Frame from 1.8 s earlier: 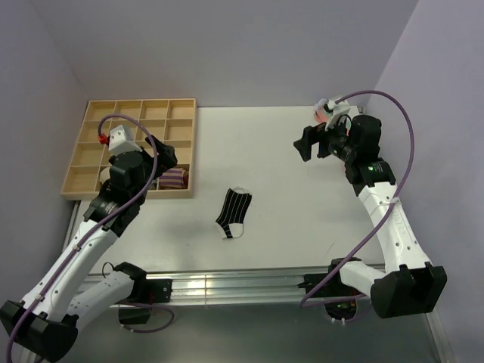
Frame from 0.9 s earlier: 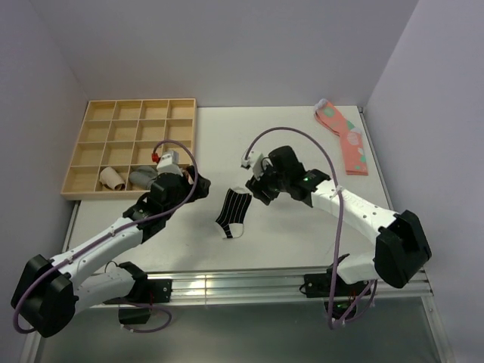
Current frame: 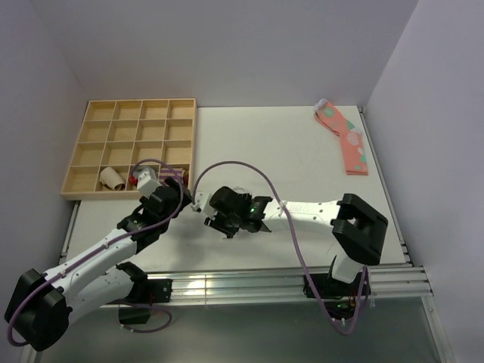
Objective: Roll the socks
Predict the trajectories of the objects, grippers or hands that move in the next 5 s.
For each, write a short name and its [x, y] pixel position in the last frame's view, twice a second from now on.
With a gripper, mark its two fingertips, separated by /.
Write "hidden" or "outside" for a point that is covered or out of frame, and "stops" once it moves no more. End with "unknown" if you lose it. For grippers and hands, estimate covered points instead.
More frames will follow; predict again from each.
black striped sock: [234, 213] [234, 213] [234, 213] [234, 212] [235, 211] [239, 211] [244, 211] [248, 211] [249, 211] stops
robot's left gripper: [172, 201]/[187, 190] [168, 199]/[183, 188] [166, 199]/[181, 187] [168, 198]/[184, 186] [170, 198]/[185, 186] [180, 200]/[193, 192] [218, 199]/[229, 201] [226, 208]/[239, 213] [244, 216]/[252, 223] [249, 223]/[256, 229] [253, 226]/[255, 228]
robot's right gripper: [222, 228]/[225, 219] [219, 232]/[222, 225] [222, 235]/[225, 228] [221, 239]/[225, 230] [222, 238]/[224, 232] [237, 227]/[237, 226] [250, 235]/[250, 234] [254, 230]/[255, 229] [255, 232]/[256, 231] [257, 230]/[257, 230] [257, 226]/[258, 226]

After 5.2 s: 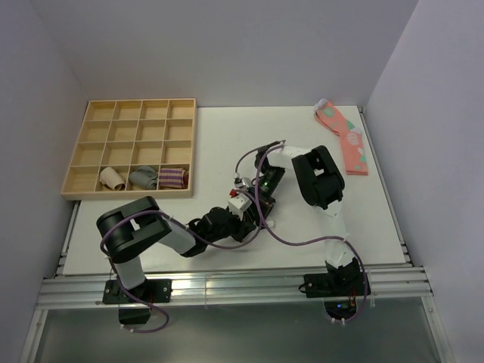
robot's right gripper: [258, 225]/[258, 225] [259, 215]/[262, 213] [273, 200]/[276, 198] [272, 204]/[274, 200] [267, 223]/[267, 217] [264, 226]/[263, 220] [261, 223]/[261, 217] [260, 224]/[259, 218] [260, 230]/[258, 223] [257, 226]/[256, 220] [255, 222]/[255, 221]

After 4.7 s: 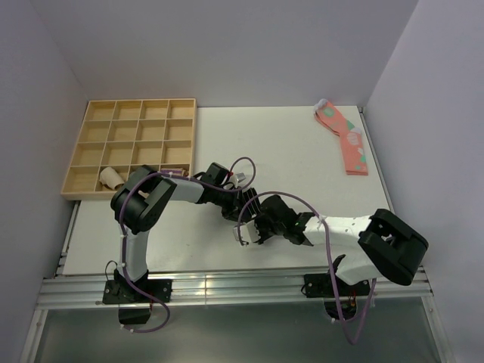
black striped sock: [250, 206] [247, 206] [244, 206] [246, 208] [253, 210] [254, 212] [254, 213] [254, 213] [258, 211] stops
robot's left gripper: [251, 223]/[251, 223] [248, 224]/[249, 224] [244, 222]/[246, 221] [234, 217]/[237, 215] [235, 219]/[242, 221] [246, 220]/[256, 226] [250, 220]/[259, 227] [253, 222]/[256, 224] [259, 221]/[260, 222] [260, 218]/[261, 219] [255, 219]/[255, 219]
robot's right gripper: [257, 224]/[255, 218] [254, 222]/[254, 222] [255, 221]/[255, 221] [260, 221]/[260, 221] [260, 223]/[260, 223] [260, 225]/[261, 225] [260, 225]/[260, 225] [261, 225]/[261, 225] [264, 224]/[264, 222] [259, 197]/[262, 194] [273, 179]/[276, 175]

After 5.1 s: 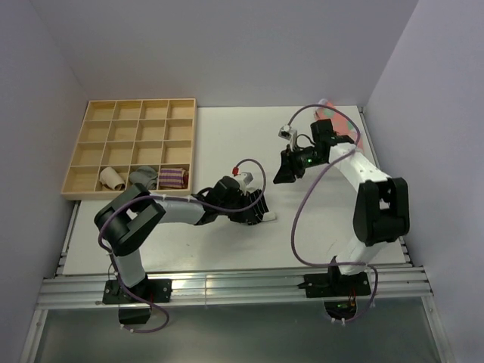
black striped sock: [256, 208] [255, 210] [253, 213] [253, 215] [253, 216] [252, 217] [243, 222] [241, 219] [248, 219] stops
robot's left gripper: [254, 219]/[255, 219] [252, 222]/[253, 222] [251, 229]/[251, 229] [251, 232]/[251, 232] [250, 234]/[251, 233] [250, 234]/[250, 234] [245, 236]/[247, 236] [239, 229]/[244, 227] [227, 226]/[234, 227] [237, 222]/[246, 227] [248, 225]/[256, 231]
robot's right gripper: [273, 181]/[277, 177] [273, 221]/[274, 209] [266, 232]/[265, 220] [261, 235]/[259, 225] [260, 235]/[259, 225] [259, 233]/[259, 230] [256, 232]/[255, 229] [254, 228]/[253, 226] [257, 228]/[256, 227] stops

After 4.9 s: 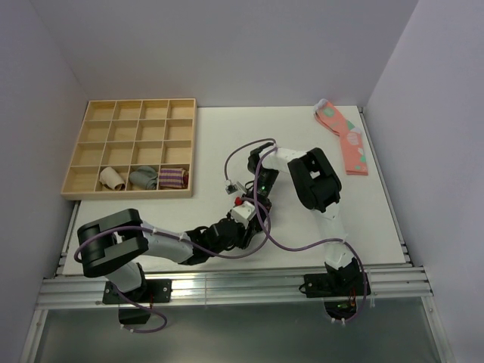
robot's left gripper: [248, 224]/[256, 231] [247, 225]/[254, 230] [251, 224]/[252, 226] [255, 223]/[257, 223] [255, 221]/[256, 221] [252, 219]/[253, 219] [250, 221]/[251, 221] [250, 229]/[250, 229] [249, 233]/[250, 232] stops
robot's right gripper: [258, 228]/[258, 228] [258, 229]/[258, 228] [259, 228]/[259, 227] [258, 221]/[259, 218] [264, 186]/[268, 183] [276, 194]/[279, 187] [273, 228]/[273, 214] [264, 231]/[262, 219] [261, 238]/[258, 226] [259, 239]/[256, 228] [258, 239]/[256, 231]

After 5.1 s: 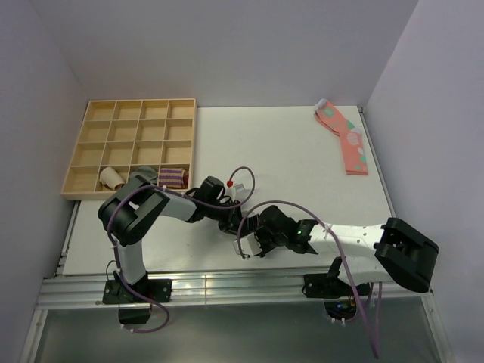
black striped sock: [249, 226] [246, 228] [249, 226] [251, 227] [250, 228] [250, 228] [253, 229] [252, 231] [249, 233] [245, 238] [243, 243]
robot's left gripper: [248, 237]/[249, 237] [244, 238]/[245, 238] [230, 236]/[234, 235] [226, 227]/[233, 228] [236, 227]/[244, 231] [243, 231]/[250, 236] [248, 232]/[251, 233] [250, 233]/[253, 234] [244, 237]/[246, 237] [237, 242]/[239, 241] [236, 250]/[238, 249]
robot's right gripper: [257, 239]/[255, 233] [254, 237]/[253, 234] [257, 231]/[257, 229] [260, 231]/[259, 229] [259, 232]/[259, 231] [259, 232]/[259, 231] [262, 234]/[262, 233] [261, 222]/[262, 218] [265, 203]/[266, 198] [269, 230]/[268, 218] [259, 247]/[256, 234]

